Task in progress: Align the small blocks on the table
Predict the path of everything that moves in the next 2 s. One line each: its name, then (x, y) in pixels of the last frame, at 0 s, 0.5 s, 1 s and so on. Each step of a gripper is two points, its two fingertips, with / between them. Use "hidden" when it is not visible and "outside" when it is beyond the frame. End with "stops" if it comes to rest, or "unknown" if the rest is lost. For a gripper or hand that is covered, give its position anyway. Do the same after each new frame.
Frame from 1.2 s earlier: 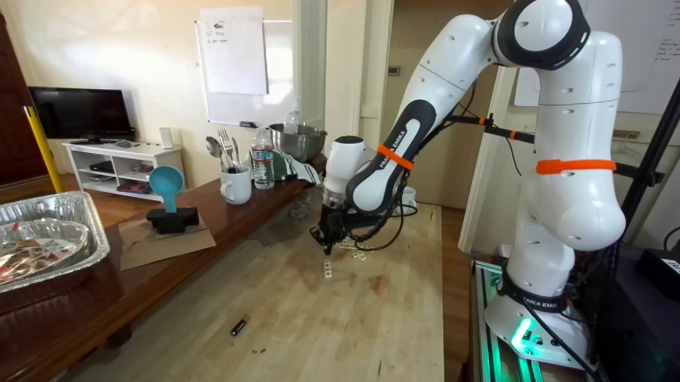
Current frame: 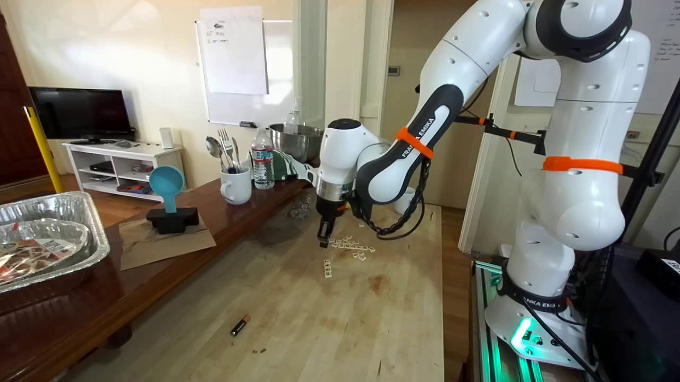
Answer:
gripper: (324, 245)/(324, 245) (319, 245)/(319, 245) (320, 244)/(320, 247) (324, 239)/(323, 251) (325, 231)/(325, 251)

